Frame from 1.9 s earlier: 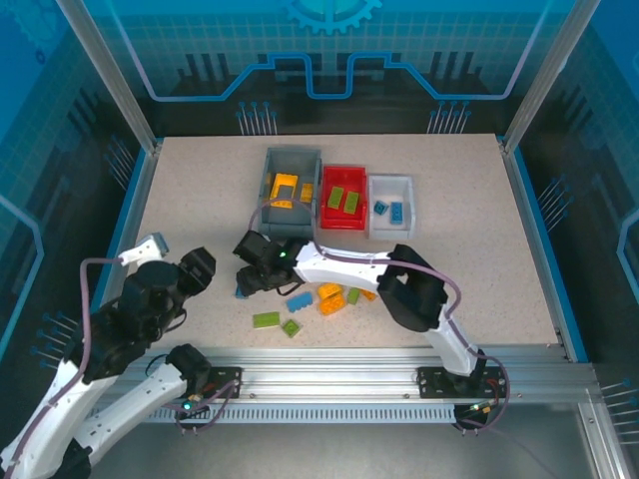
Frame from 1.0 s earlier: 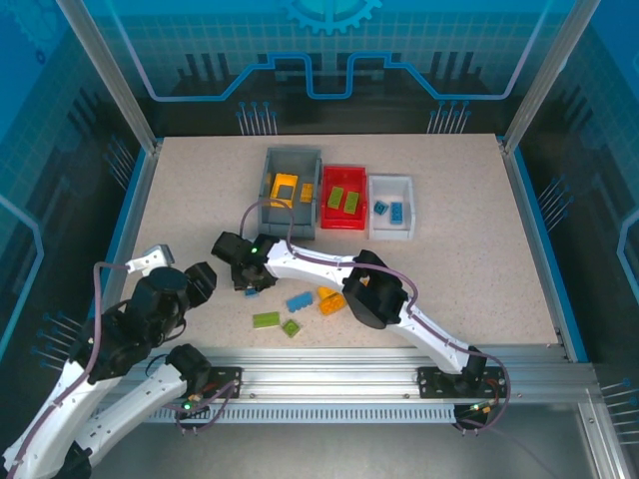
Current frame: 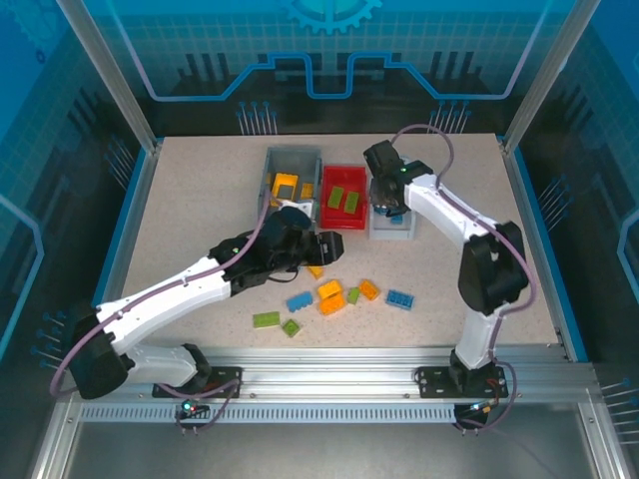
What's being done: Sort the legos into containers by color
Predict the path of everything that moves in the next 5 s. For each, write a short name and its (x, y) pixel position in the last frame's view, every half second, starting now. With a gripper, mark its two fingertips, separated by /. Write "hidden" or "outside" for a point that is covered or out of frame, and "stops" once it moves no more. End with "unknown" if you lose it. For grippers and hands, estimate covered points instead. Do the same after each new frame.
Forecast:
yellow-orange lego brick: (315, 269) hidden hidden hidden (315, 269) hidden (287, 203) (287, 209) stops
robot's left gripper: (320, 244)/(339, 243) (326, 249)/(346, 248) (306, 267)/(327, 264) (298, 273)/(319, 263) (305, 273)/(321, 265) (306, 259)/(311, 257) (280, 195)/(285, 194) (277, 206)/(284, 206) (272, 196)/(289, 195) (250, 222)/(269, 217) (230, 254)/(248, 246)
robot's right gripper: (384, 198)/(393, 200) (382, 202)/(398, 204) (377, 192)/(396, 194) (357, 265)/(375, 256) (355, 271)/(372, 263) (354, 272)/(369, 264) (320, 244)/(335, 238) (314, 238)/(330, 232) (320, 247)/(337, 241) (321, 280)/(341, 267) (283, 282)/(307, 273)

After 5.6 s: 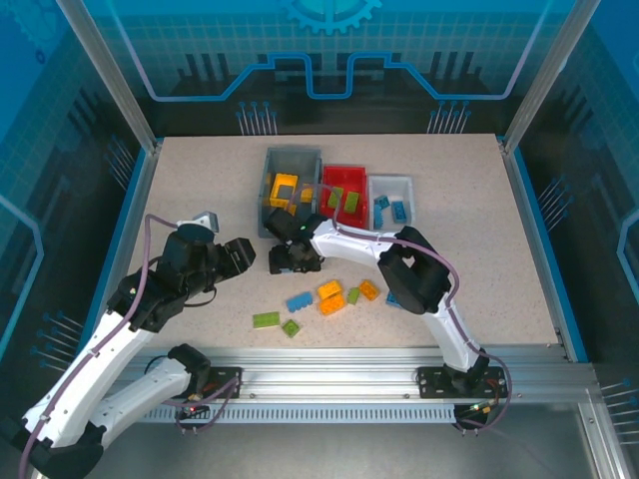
chunky light blue lego brick: (289, 264) hidden hidden hidden hidden (395, 219) (395, 221) stops
robot's left gripper: (231, 254)/(249, 247) (232, 256)/(250, 249) (236, 261)/(253, 254) (255, 270)/(272, 264) (321, 260)/(339, 259) (333, 254)/(351, 254) (321, 253)/(340, 253) (316, 267)/(336, 267) (324, 284)/(346, 297) (319, 278)/(338, 292) (324, 281)/(335, 290)
robot's right gripper: (278, 268)/(304, 267) (276, 268)/(293, 267) (283, 274)/(297, 273) (302, 271)/(315, 270) (393, 219)/(405, 222) (392, 209)/(404, 208) (388, 207)/(410, 204) (392, 209)/(414, 207) (384, 286)/(405, 283) (383, 297)/(402, 296) (379, 297)/(398, 296)

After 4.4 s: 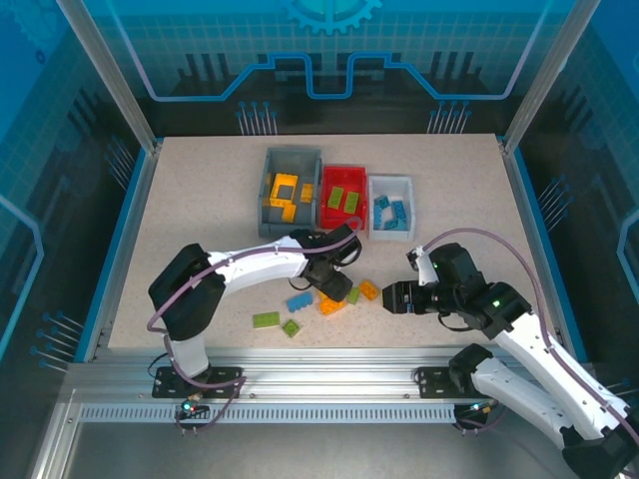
rounded yellow-orange lego brick: (329, 289) (326, 289) (324, 289) (302, 245) (282, 204) (282, 209) (277, 217) stops
robot's left gripper: (319, 277)/(339, 292) (324, 281)/(336, 291) (323, 283)/(331, 289) (297, 231)/(308, 234) (278, 194)/(288, 195) (274, 200)/(285, 202) (275, 201)/(291, 205) (254, 216)/(275, 213) (244, 264)/(263, 258) (246, 268)/(264, 261) (251, 267)/(269, 259)
robot's right gripper: (383, 296)/(402, 295) (381, 296)/(400, 296) (372, 294)/(388, 293) (362, 288)/(378, 283) (331, 265)/(350, 256) (332, 262)/(351, 254) (337, 268)/(356, 260) (337, 287)/(357, 275) (310, 315)/(323, 287) (297, 307)/(304, 285) (304, 290)/(307, 282)

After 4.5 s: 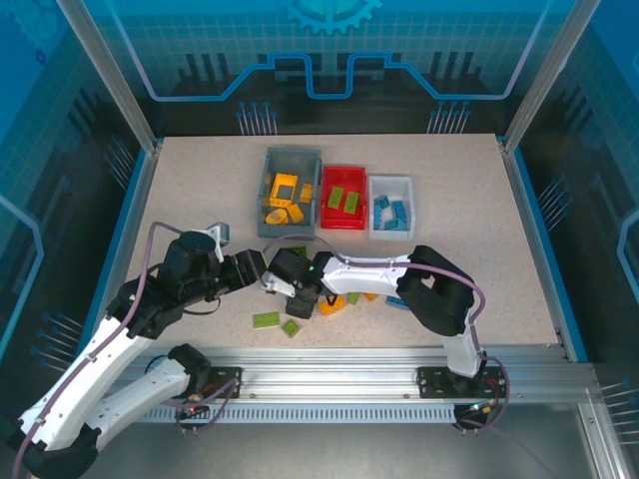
robot's left gripper: (246, 268)/(264, 261) (251, 267)/(268, 260) (308, 252)/(326, 247) (345, 256)/(366, 257) (294, 257)/(323, 256) (276, 264)/(310, 262) (284, 257)/(309, 255) (295, 258)/(316, 260) (332, 209)/(354, 211) (331, 204)/(350, 205) (332, 208)/(355, 208)
robot's right gripper: (298, 307)/(304, 285) (303, 291)/(307, 283) (385, 210)/(394, 209) (386, 210)/(398, 211) (370, 202)/(391, 200) (343, 274)/(368, 262) (341, 275)/(366, 264) (348, 269)/(372, 259) (374, 243)/(401, 242) stops

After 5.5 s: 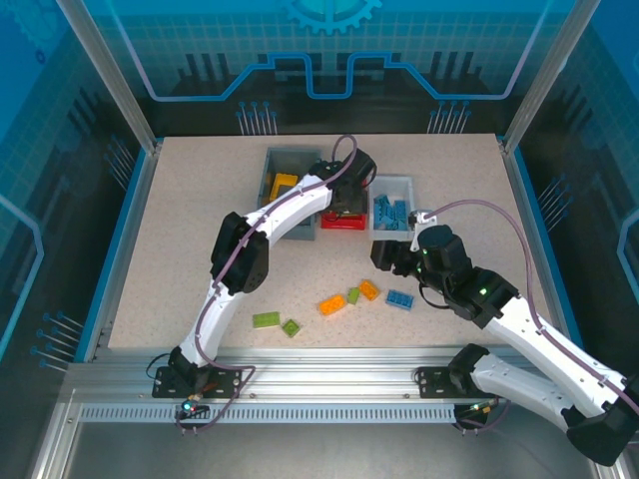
wide blue studded lego brick: (399, 299) (399, 299) (399, 299) (399, 290) (403, 240) (401, 209) stops
robot's left gripper: (332, 207)/(356, 207) (346, 240)/(373, 243) (334, 291)/(357, 302) (336, 287)/(358, 297) (337, 278)/(359, 289) (333, 215)/(356, 216) (330, 230)/(352, 229) (333, 263)/(357, 264) (318, 293)/(342, 305) (320, 297)/(336, 314) (322, 292)/(331, 300)
robot's right gripper: (376, 244)/(402, 244) (404, 286)/(428, 299) (399, 285)/(409, 314) (397, 283)/(399, 310) (403, 288)/(404, 295) (401, 191)/(408, 195) (389, 201)/(406, 201) (382, 184)/(405, 185) (367, 278)/(389, 274) (370, 287)/(390, 286) (366, 285)/(385, 283)

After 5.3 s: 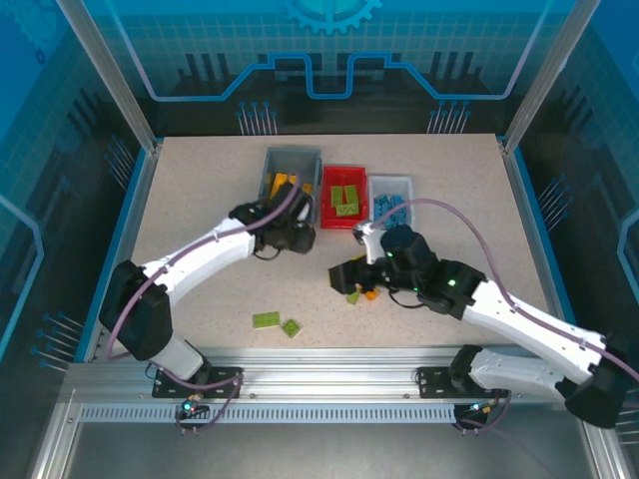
long green lego brick: (266, 319) (266, 319) (266, 319) hidden hidden (266, 319) (266, 319) hidden hidden (341, 195) (342, 200)
robot's left gripper: (296, 237)/(307, 240) (288, 196)/(298, 195) (288, 205)/(307, 201) (269, 210)/(287, 204) (206, 268)/(223, 258) (164, 278)/(183, 265) (163, 279)/(182, 266) (165, 280)/(183, 266) (245, 249)/(263, 240) (311, 255)/(331, 254) (322, 264)/(343, 265)
robot's right gripper: (330, 271)/(349, 262) (275, 240)/(300, 223) (281, 239)/(307, 224) (297, 286)/(319, 269) (261, 329)/(272, 301) (265, 328)/(272, 302) (268, 324)/(271, 307) (272, 305)/(274, 296) (328, 199)/(336, 195) (336, 189)/(345, 190) (336, 184)/(352, 186)

